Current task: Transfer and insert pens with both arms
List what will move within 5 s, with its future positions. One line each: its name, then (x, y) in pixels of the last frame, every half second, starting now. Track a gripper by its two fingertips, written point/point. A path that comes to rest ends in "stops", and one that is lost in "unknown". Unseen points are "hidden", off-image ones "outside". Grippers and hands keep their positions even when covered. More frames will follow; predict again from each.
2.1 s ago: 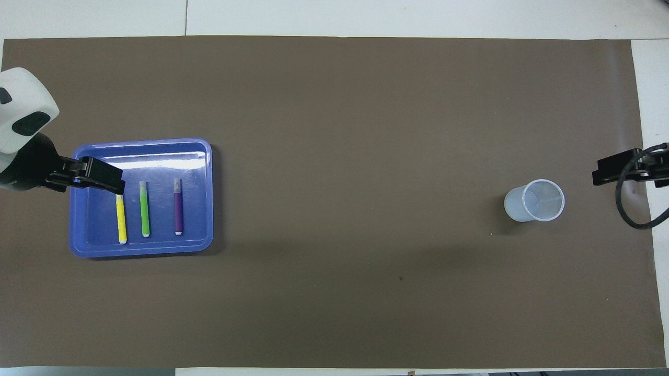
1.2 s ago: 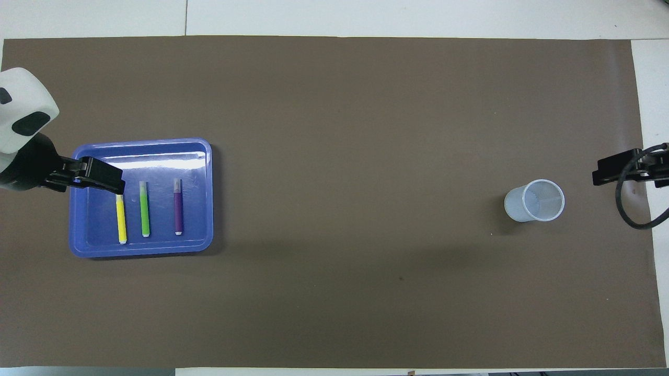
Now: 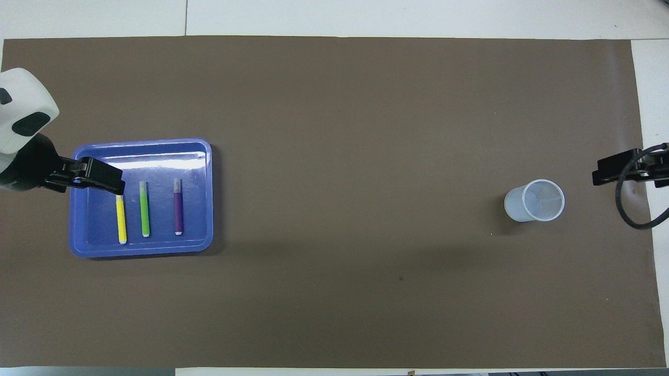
yellow pen: (121, 215) (121, 215) (121, 215) (121, 215) (121, 215) (121, 215) (121, 215) (121, 215) (119, 216) (108, 205) (131, 195)
robot's left gripper: (121, 189)/(67, 187) (107, 187)/(53, 188) (103, 195)/(50, 196) (91, 215)/(47, 217) (109, 218)/(70, 222) (124, 205)/(88, 209) (136, 203)/(105, 207) (130, 203)/(113, 205) (124, 204)/(117, 204) (116, 196)/(109, 197) (115, 181)/(108, 184)
robot's right gripper: (654, 182)/(596, 179) (654, 182)/(596, 179) (656, 182)/(598, 179) (614, 184)/(564, 181) (505, 184)/(469, 179) (475, 190)/(446, 179) (447, 193)/(416, 183) (421, 182)/(394, 166) (399, 179)/(374, 161) (394, 186)/(369, 170) (409, 200)/(383, 192)

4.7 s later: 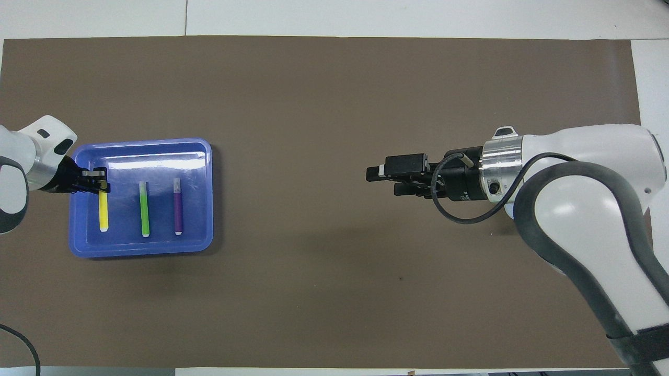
yellow pen: (103, 202) (146, 191) (218, 182) (279, 179) (308, 185) (310, 184) stops
robot's left gripper: (108, 188)/(101, 190) (140, 176)/(133, 181) (213, 175)/(210, 183) (272, 177)/(272, 186) (296, 185)/(296, 194) (300, 185)/(301, 193) (301, 182)/(302, 190) stops
robot's right gripper: (393, 191)/(368, 177) (412, 201)/(387, 195) (396, 201)/(368, 189) (365, 192)/(334, 175) (358, 180)/(329, 163) (351, 185)/(321, 170) (342, 189)/(313, 176) (337, 187)/(316, 176) (341, 175)/(321, 163) (335, 178)/(316, 168) (333, 176)/(320, 168)

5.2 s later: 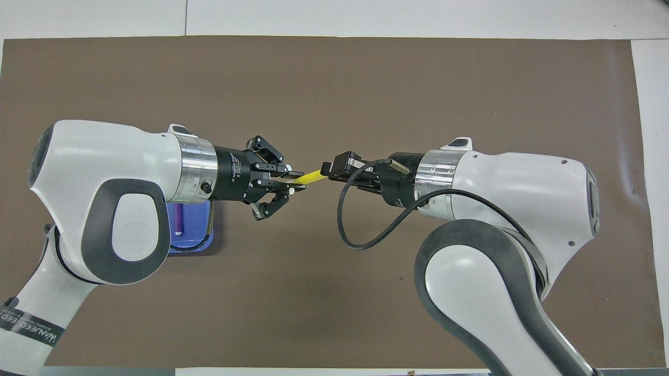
yellow pen: (310, 178) (313, 178) (388, 193) (493, 197) (554, 198) (549, 201) (536, 202) (533, 199) (533, 198) (533, 198) hidden
green pen: hidden hidden hidden hidden (144, 209) (144, 209) (144, 209) (144, 209) (142, 210) (140, 208) (138, 196)
robot's left gripper: (300, 177)/(301, 186) (299, 172)/(302, 191) (293, 157)/(295, 207) (250, 163)/(237, 209) (184, 175)/(154, 206) (146, 192)/(107, 201) (152, 199)/(115, 203) (155, 203)/(123, 204) (150, 204)/(136, 205) (146, 204)/(140, 204) (130, 188)/(123, 190)
robot's right gripper: (330, 174)/(324, 170) (331, 174)/(324, 170) (401, 188)/(394, 187) (538, 183)/(530, 185) (570, 188)/(562, 191) (559, 189)/(552, 192) (561, 194)/(535, 204) (559, 189)/(521, 203) (497, 188)/(461, 189) (453, 199)/(420, 188) (400, 202)/(367, 183)

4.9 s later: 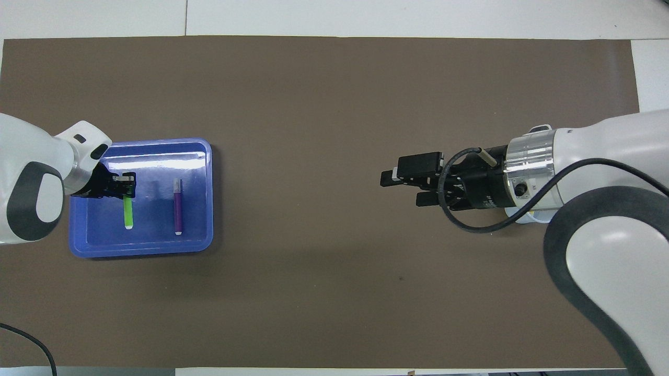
green pen: (128, 200) (171, 184) (224, 181) (264, 186) (298, 190) (300, 192) (300, 192) (299, 191) (331, 197) (426, 207) (531, 207)
robot's left gripper: (133, 194)/(126, 195) (168, 176)/(162, 181) (224, 175)/(221, 183) (270, 174)/(269, 183) (298, 187)/(298, 196) (299, 188)/(298, 196) (299, 188)/(298, 197) (298, 187)/(297, 195) (300, 175)/(296, 211) (268, 158)/(257, 206) (197, 162)/(174, 198)
robot's right gripper: (414, 200)/(382, 181) (390, 199)/(356, 179) (356, 196)/(326, 172) (342, 199)/(313, 176) (328, 198)/(308, 182) (330, 198)/(310, 183) (326, 196)/(311, 185) (323, 193)/(317, 189) (327, 195)/(321, 191) (444, 206)/(436, 205) (559, 202)/(551, 205)

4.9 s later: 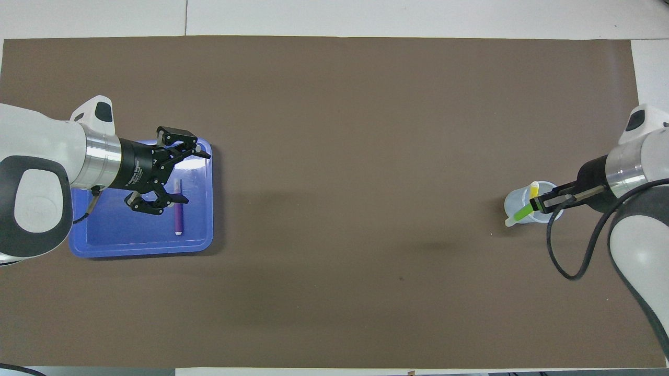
green pen: (527, 209) (546, 201) (548, 200) (538, 199) (533, 196) (533, 196) hidden hidden hidden hidden (533, 196)
purple pen: (178, 207) (178, 207) (178, 207) (178, 207) (178, 207) (177, 207) (174, 206) (164, 200) (171, 190) (229, 181) (275, 186)
robot's left gripper: (207, 157)/(188, 198) (177, 183)/(142, 202) (181, 188)/(143, 192) (186, 189)/(149, 190) (194, 189)/(158, 190) (188, 193)/(169, 193) (181, 192)/(175, 193) (165, 186)/(158, 186) (171, 173)/(164, 176) (222, 170)/(217, 177) (264, 175)/(262, 183)
robot's right gripper: (540, 203)/(532, 205) (569, 193)/(561, 198) (559, 189)/(552, 193) (556, 195)/(543, 203) (577, 177)/(540, 200) (568, 200)/(532, 209) (489, 217)/(457, 206) (444, 223)/(413, 202) (423, 225)/(394, 203) (404, 223)/(376, 201) (385, 220)/(356, 198)

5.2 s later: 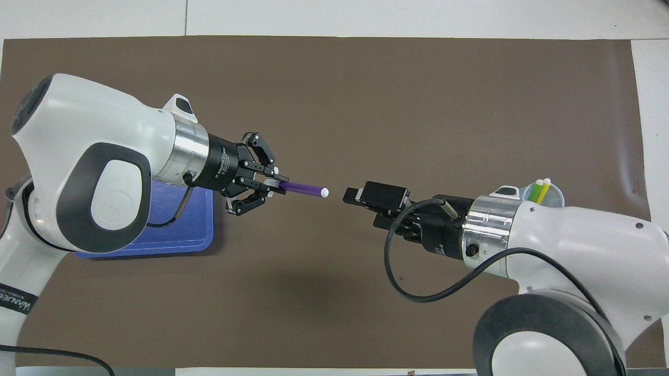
purple pen: (296, 188) (317, 196) (322, 197) (323, 197) (324, 197) (324, 197) (324, 196) (324, 195) (328, 194) (411, 212) (520, 209)
robot's left gripper: (286, 182)/(284, 191) (308, 191)/(307, 200) (311, 192)/(310, 201) (312, 193)/(311, 202) (313, 192)/(311, 201) (312, 192)/(311, 201) (312, 192)/(311, 200) (312, 191)/(311, 200) (312, 182)/(309, 208) (303, 165)/(295, 216) (239, 170)/(215, 211)
robot's right gripper: (373, 219)/(346, 196) (359, 214)/(337, 196) (354, 210)/(338, 198) (351, 207)/(340, 199) (352, 205)/(342, 197) (353, 204)/(344, 196) (356, 200)/(346, 192) (354, 197)/(349, 193) (358, 194)/(353, 190) (421, 209)/(414, 207) (567, 194)/(558, 197)

